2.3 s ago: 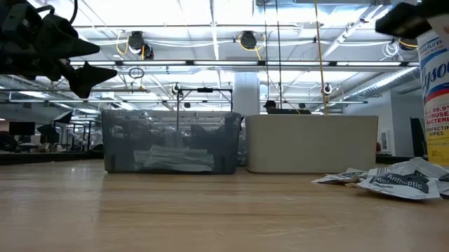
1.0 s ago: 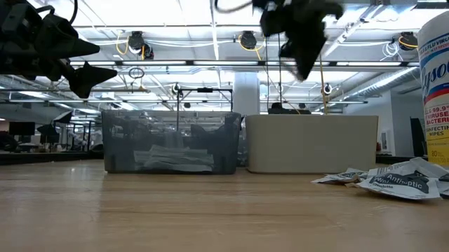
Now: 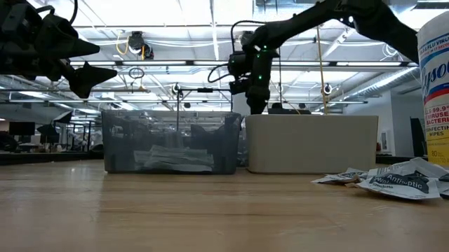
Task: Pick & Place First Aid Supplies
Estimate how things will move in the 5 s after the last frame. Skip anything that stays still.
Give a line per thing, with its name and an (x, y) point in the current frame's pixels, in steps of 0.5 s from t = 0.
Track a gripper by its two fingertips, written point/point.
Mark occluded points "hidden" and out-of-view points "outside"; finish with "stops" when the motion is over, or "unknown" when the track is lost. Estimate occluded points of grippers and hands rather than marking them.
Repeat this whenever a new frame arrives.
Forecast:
white antiseptic wipe packet: hidden hidden hidden hidden hidden hidden hidden hidden (436, 211) (440, 213) (428, 91)
robot's right gripper: (254, 125)/(254, 125) (250, 139)/(250, 138) (250, 126)/(251, 127) (239, 105)/(241, 106) (243, 86)/(242, 90) (298, 44)/(287, 55) outside outside outside outside outside

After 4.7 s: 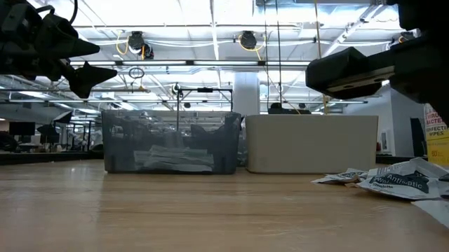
white antiseptic wipe packet: (441, 212) (420, 10) (322, 13) (282, 64) (267, 92) hidden hidden hidden hidden hidden hidden
robot's right gripper: outside outside (335, 9)/(335, 9) (277, 70)/(277, 70) (272, 94)/(272, 94) (267, 108)/(267, 108) (258, 137)/(258, 137) (254, 134)/(253, 133) (258, 128)/(259, 127) (283, 86)/(286, 88) (333, 58)/(336, 63)

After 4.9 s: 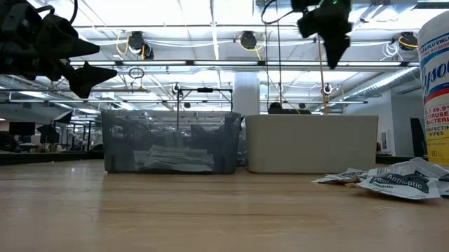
white antiseptic wipe packet: (401, 167) (401, 167) (401, 167) (401, 167) (402, 167) (401, 163) (390, 146) (383, 121) (387, 94) (354, 90) (292, 100)
robot's right gripper: (325, 62)/(328, 66) (373, 65)/(374, 71) (399, 103)/(399, 108) (400, 129)/(398, 132) (403, 148)/(401, 149) (403, 158)/(402, 158) (398, 153)/(398, 153) (372, 115)/(372, 115) (382, 86)/(382, 86) (356, 90)/(356, 90) (292, 101)/(292, 101)

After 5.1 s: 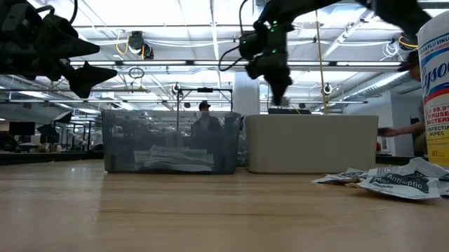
robot's right gripper: (281, 103)/(281, 103) (257, 126)/(257, 126) (252, 144)/(252, 144) (250, 144)/(253, 144) (252, 121)/(257, 121) (275, 116)/(283, 117) (322, 116)/(332, 116) (349, 124)/(359, 123) (355, 152)/(366, 150) (359, 160)/(364, 159) (362, 160)/(362, 159)

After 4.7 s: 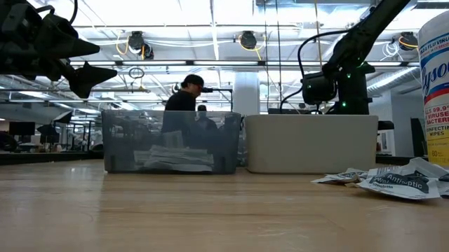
robot's right gripper: (361, 160)/(362, 160) (356, 146)/(356, 146) (352, 114)/(352, 114) (305, 118)/(305, 118) (271, 123)/(271, 123) (263, 128)/(263, 128) (259, 143)/(260, 143) (251, 142)/(256, 142) (253, 126)/(254, 126) (269, 121)/(270, 121) (311, 122)/(311, 122)

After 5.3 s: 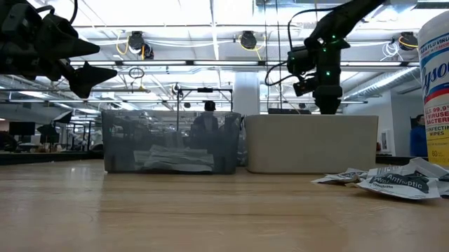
white antiseptic wipe packet: hidden hidden hidden hidden hidden (317, 114) (295, 115) hidden hidden hidden hidden
robot's right gripper: (323, 124)/(323, 124) (330, 148)/(328, 146) (337, 161)/(336, 159) (343, 160)/(343, 159) (335, 127)/(335, 127) (332, 113)/(332, 113) (296, 117)/(296, 117) (267, 123)/(267, 123) (261, 137)/(261, 137) (256, 142)/(258, 143) (254, 138)/(257, 138)

